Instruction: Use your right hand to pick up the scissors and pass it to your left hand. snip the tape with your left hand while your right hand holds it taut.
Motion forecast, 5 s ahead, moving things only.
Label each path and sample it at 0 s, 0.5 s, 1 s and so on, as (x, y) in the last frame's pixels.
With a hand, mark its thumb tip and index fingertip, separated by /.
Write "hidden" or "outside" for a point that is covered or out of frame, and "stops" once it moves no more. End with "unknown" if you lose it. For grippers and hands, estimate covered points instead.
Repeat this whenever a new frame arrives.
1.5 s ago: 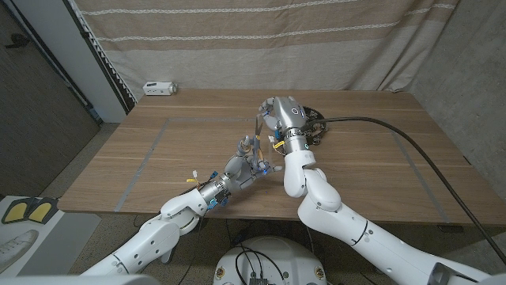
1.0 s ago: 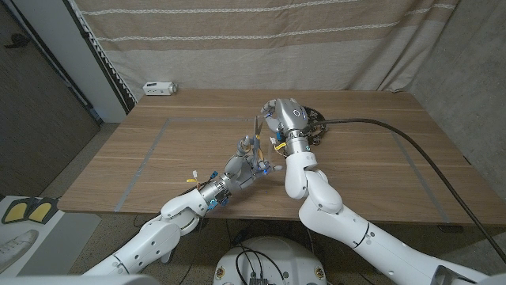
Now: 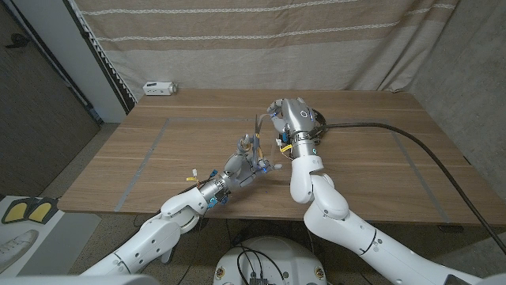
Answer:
grey and yellow scissors: (257, 142) (257, 141) (256, 140) (255, 137) (257, 136) (259, 135) (261, 134) stops
clear tape strip: (265, 127) (266, 126) (267, 125) (268, 124) (269, 124) (271, 123) (273, 122) stops
left robot hand: (250, 136)/(264, 167) (249, 135)/(264, 166) (248, 133)/(263, 164) (247, 130)/(263, 161) (248, 129)/(265, 160) (251, 129)/(267, 159) (252, 128)/(269, 158) stops
right robot hand: (270, 115)/(269, 110) (274, 115)/(273, 110) (276, 114)/(275, 109) (277, 114)/(276, 109) (278, 113)/(277, 109) (280, 112)/(279, 108) stops

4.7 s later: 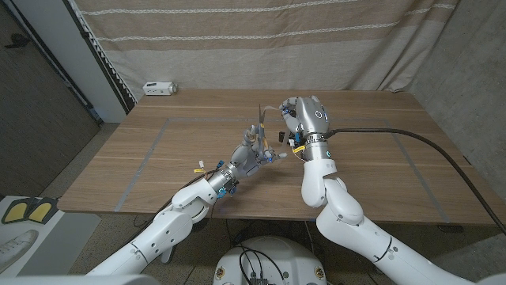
grey and yellow scissors: (263, 132) (264, 131) (264, 131) (265, 131) (266, 131) (267, 129) (266, 127) (263, 124) (260, 123) (258, 122) (254, 120)
left robot hand: (255, 127)/(270, 157) (257, 127)/(270, 157) (258, 128)/(269, 157) (259, 128)/(269, 157) (261, 129)/(269, 157) (263, 130)/(267, 156) (263, 131)/(266, 155) (262, 131)/(266, 152) (262, 130)/(269, 150) (261, 130)/(268, 149) (258, 129)/(264, 148)

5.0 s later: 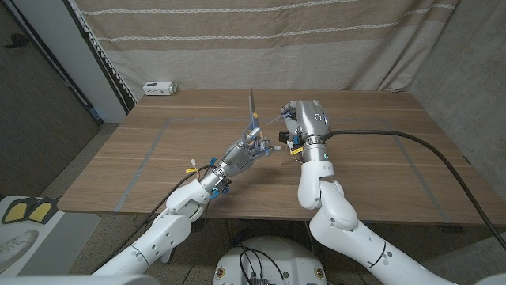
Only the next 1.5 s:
grey and yellow scissors: (254, 120) (247, 120) (241, 118) (237, 117)
left robot hand: (258, 129)/(264, 148) (251, 130)/(259, 147) (245, 128)/(253, 146) (241, 128)/(249, 146)

